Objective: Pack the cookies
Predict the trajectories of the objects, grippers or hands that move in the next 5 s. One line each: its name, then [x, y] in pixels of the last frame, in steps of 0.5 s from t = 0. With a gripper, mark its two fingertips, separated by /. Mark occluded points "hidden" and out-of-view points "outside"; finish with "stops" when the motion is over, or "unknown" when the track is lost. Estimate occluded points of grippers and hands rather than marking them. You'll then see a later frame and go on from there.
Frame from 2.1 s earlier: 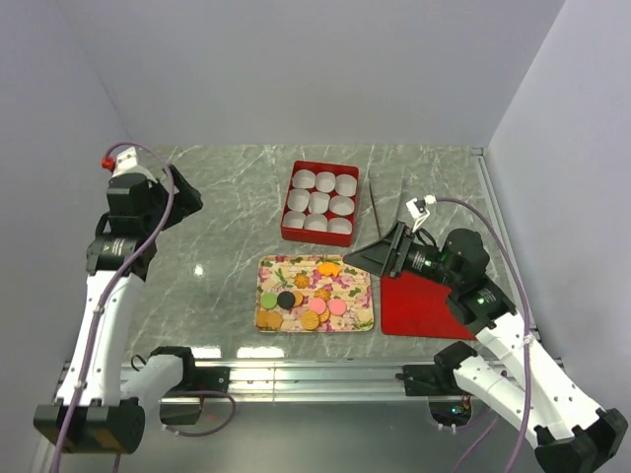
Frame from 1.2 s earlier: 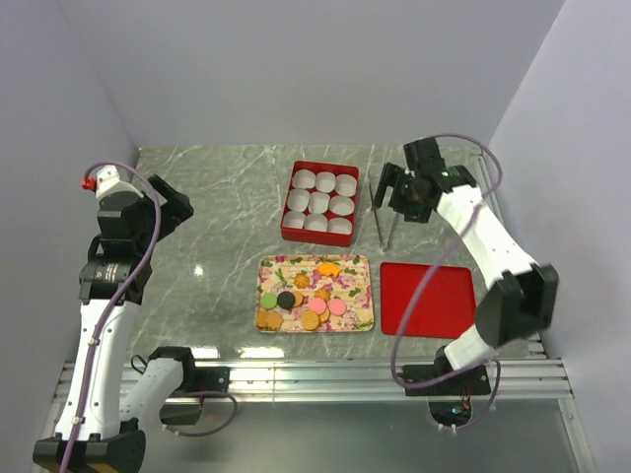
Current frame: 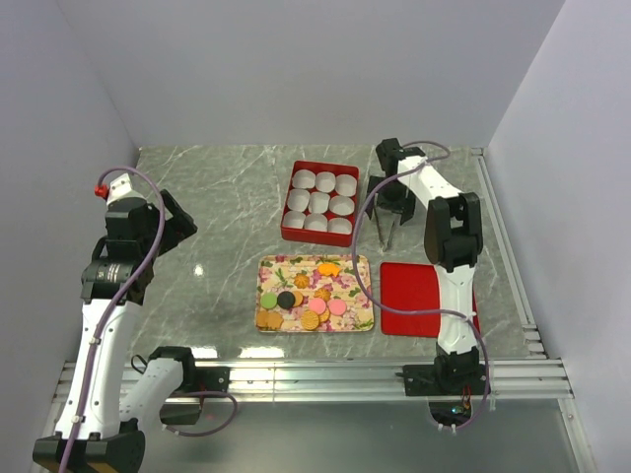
metal tongs: [386, 211] [386, 212] [387, 213] [387, 226] [387, 241] [375, 260] [351, 277] [343, 274] [337, 273] [335, 274] [334, 262]
robot's left gripper: [158, 237]/[189, 218] [159, 243]/[189, 225] [159, 245]/[189, 227] [165, 244]/[193, 226] [171, 246]/[198, 229] [182, 243]/[208, 227] [186, 240]/[211, 224] [185, 242]/[210, 227] stops
robot's right gripper: [372, 219]/[400, 224] [375, 219]/[392, 222] [377, 222]/[392, 224] [388, 204]/[404, 208] [378, 229]/[395, 231] [370, 270]/[385, 269] [346, 293]/[366, 287] [345, 292]/[366, 284] [335, 287]/[355, 278] stops

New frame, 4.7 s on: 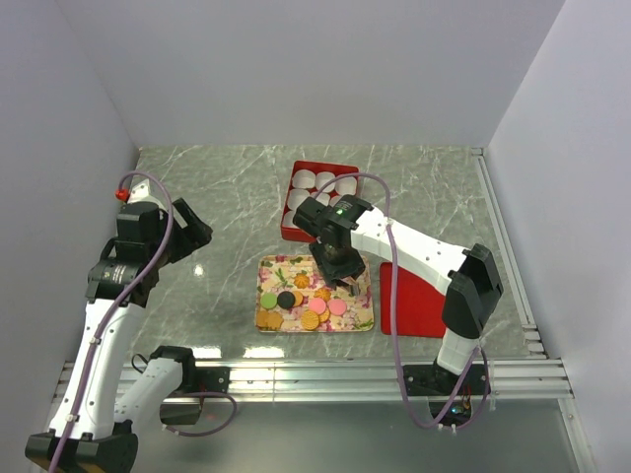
metal tongs: [335, 274] [332, 251] [332, 219] [350, 186] [353, 186] [352, 182] [353, 178] [355, 222] [385, 265] stops
orange fish-shaped cookie: hidden hidden [319, 205] [340, 178] [343, 185] stops
robot's left gripper: [182, 244]/[209, 229] [182, 243]/[209, 229] [182, 233]/[210, 218] [186, 226]/[215, 211] [184, 228]/[213, 213] [185, 225]/[215, 211] [190, 224]/[221, 211] [193, 224]/[223, 211] [198, 228]/[227, 215] [199, 232]/[228, 219] [200, 243]/[228, 231]
robot's right gripper: [336, 287]/[351, 280] [330, 273]/[345, 267] [327, 233]/[342, 229] [346, 189]/[360, 190] [349, 191]/[363, 192] [348, 190]/[365, 193] [350, 185]/[371, 188] [345, 192]/[368, 192] [355, 252]/[380, 250] [364, 267]/[398, 271] [370, 264]/[400, 274]

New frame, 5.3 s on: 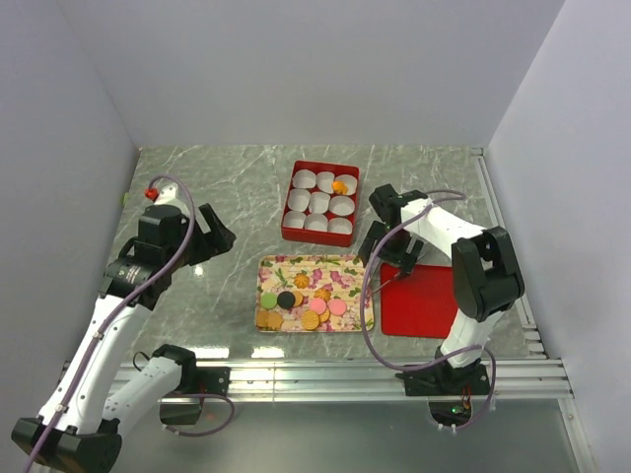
metal tongs: [386, 267] [386, 267] [389, 267] [394, 259] [396, 250] [374, 273] [348, 299] [338, 312] [334, 317] [328, 324] [323, 327]
round orange sandwich cookie: [310, 320] [310, 320] [310, 320] [310, 320] [310, 320] [310, 320] [310, 320] [310, 320] [311, 317] [304, 317] [293, 312]
robot's left gripper: [204, 246]/[233, 235] [213, 248]/[244, 241] [217, 249]/[248, 242] [211, 243]/[244, 236] [216, 239]/[247, 231] [219, 228]/[251, 217] [208, 231]/[239, 219] [200, 243]/[231, 229] [196, 250]/[227, 236] [196, 255]/[227, 241] [193, 257]/[224, 243]
robot's right gripper: [368, 267]/[397, 280] [374, 271]/[400, 287] [379, 270]/[397, 284] [388, 260]/[399, 267] [387, 256]/[398, 259] [366, 285]/[380, 286] [346, 313]/[361, 308] [338, 331]/[354, 321] [336, 340]/[352, 329] [330, 350]/[340, 342] [330, 350]/[337, 345]

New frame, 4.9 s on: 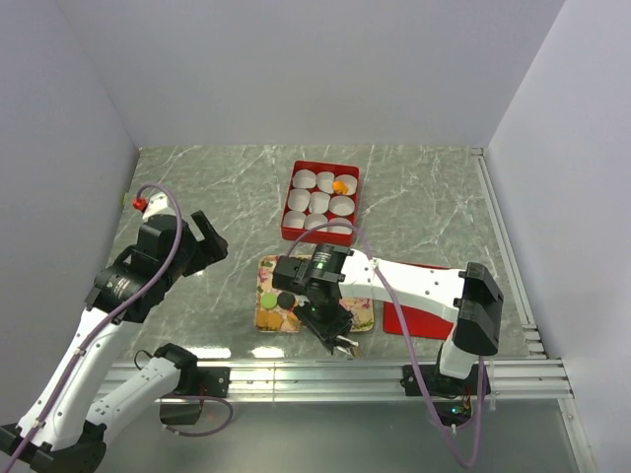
metal tongs: [324, 332] [322, 279] [340, 197] [341, 191] [338, 189] [335, 189] [340, 184] [347, 218] [328, 290] [312, 311] [299, 309]
round orange sandwich cookie: [296, 317] [292, 259] [322, 170] [328, 172] [328, 173] [331, 180] stops
robot's left gripper: [194, 256]/[225, 242] [188, 250]/[221, 236] [189, 229]/[223, 216] [193, 228]/[226, 216] [192, 232]/[227, 221] [189, 231]/[225, 221] [187, 226]/[222, 215] [182, 239]/[214, 220] [177, 268]/[210, 251] [169, 271]/[205, 256] [164, 271]/[200, 257]
robot's right gripper: [330, 352]/[338, 346] [318, 299]/[325, 295] [332, 201]/[340, 201] [334, 203]/[341, 203] [331, 201]/[337, 202] [325, 199]/[340, 202] [332, 191]/[348, 194] [342, 228]/[359, 228] [326, 311]/[343, 304] [311, 336]/[328, 327] [298, 328]/[315, 318]

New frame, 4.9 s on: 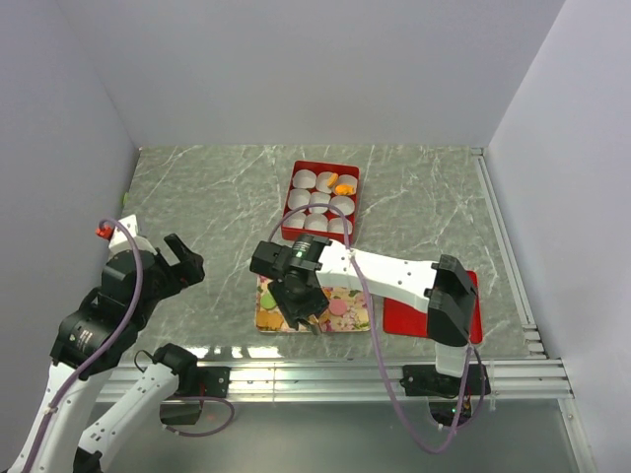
metal tongs: [299, 307] [304, 304] [313, 292] [319, 243] [323, 185] [318, 171] [319, 169] [323, 196] [326, 243] [331, 305] [339, 327]
robot's left gripper: [164, 271]/[200, 257] [166, 270]/[203, 257] [169, 269]/[205, 257] [173, 269]/[209, 258] [176, 268]/[213, 258] [176, 268]/[212, 258] [174, 268]/[210, 256] [176, 268]/[212, 257] stops
robot's right gripper: [297, 327]/[314, 318] [303, 327]/[315, 321] [318, 323]/[330, 317] [323, 271]/[335, 267] [317, 196]/[328, 197] [305, 183]/[313, 185] [311, 178]/[317, 180] [318, 180]/[323, 181] [320, 257]/[332, 254] [325, 324]/[342, 318] [337, 347]/[355, 341]

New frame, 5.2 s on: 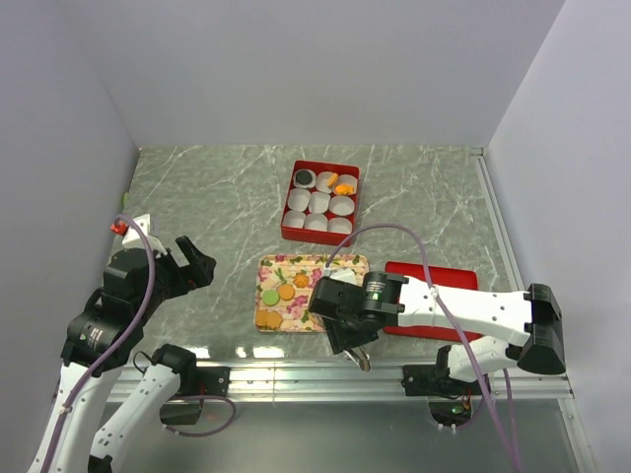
metal tongs: [341, 334] [335, 334] [329, 324] [327, 278] [315, 207] [310, 201] [309, 198] [313, 196] [318, 211] [319, 266] [319, 298]
robot's right gripper: [337, 350]/[355, 343] [331, 350]/[349, 343] [330, 346]/[343, 340] [328, 289]/[341, 286] [308, 216]/[319, 215] [306, 216]/[317, 215] [306, 213]/[318, 213] [303, 211]/[319, 211] [310, 214]/[327, 214] [322, 303]/[339, 298] [317, 314]/[334, 308]

